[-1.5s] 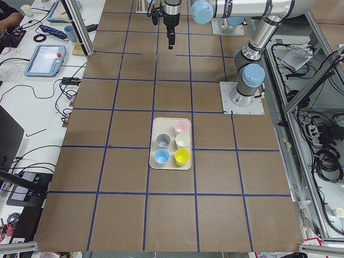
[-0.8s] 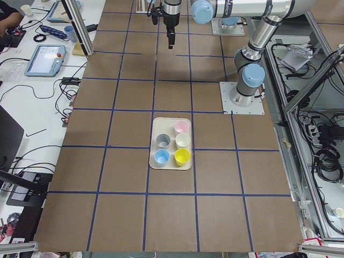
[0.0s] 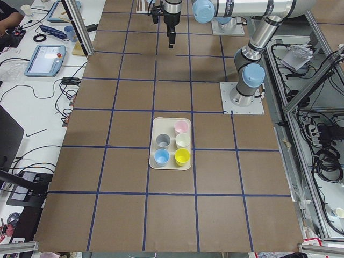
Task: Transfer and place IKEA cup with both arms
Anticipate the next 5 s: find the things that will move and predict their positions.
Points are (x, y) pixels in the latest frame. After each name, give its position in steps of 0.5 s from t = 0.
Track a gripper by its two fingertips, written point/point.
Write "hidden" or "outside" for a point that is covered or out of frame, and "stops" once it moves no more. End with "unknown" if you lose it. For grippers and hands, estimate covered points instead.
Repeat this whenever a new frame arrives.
robot's left gripper: (171, 48)/(169, 37) (170, 48)/(168, 37) (171, 45)/(169, 32) (169, 35)/(168, 20) (168, 15)/outside (166, 13)/outside (166, 9)/outside (169, 6)/outside (169, 4)/outside (168, 3)/outside (165, 5)/outside

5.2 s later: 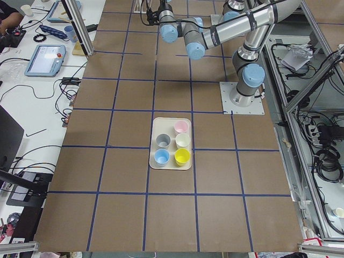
light blue cup: hidden hidden hidden hidden hidden hidden (163, 5) (160, 18) (159, 41) (163, 64) (169, 86)
robot's left gripper: (164, 6)/outside (166, 1)/outside outside outside outside outside outside (159, 19)/(158, 18) (157, 38)/(157, 37) (164, 61)/(164, 60) (172, 84)/(172, 83)

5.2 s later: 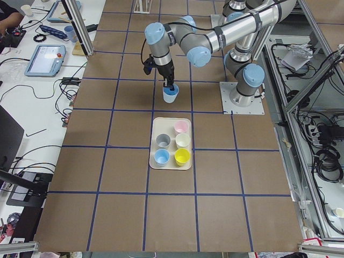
light blue cup: (170, 94) (167, 105) (163, 117) (161, 126) stops
robot's left gripper: (173, 90)/(173, 90) (165, 108)/(166, 107) (164, 120)/(165, 119) (165, 123)/(165, 122) (164, 123)/(164, 122) (163, 124)/(166, 114) (155, 103)/(157, 89) (155, 66)/(157, 53) (169, 48)/(170, 37) (174, 49)/(174, 38) (173, 48)/(173, 37)

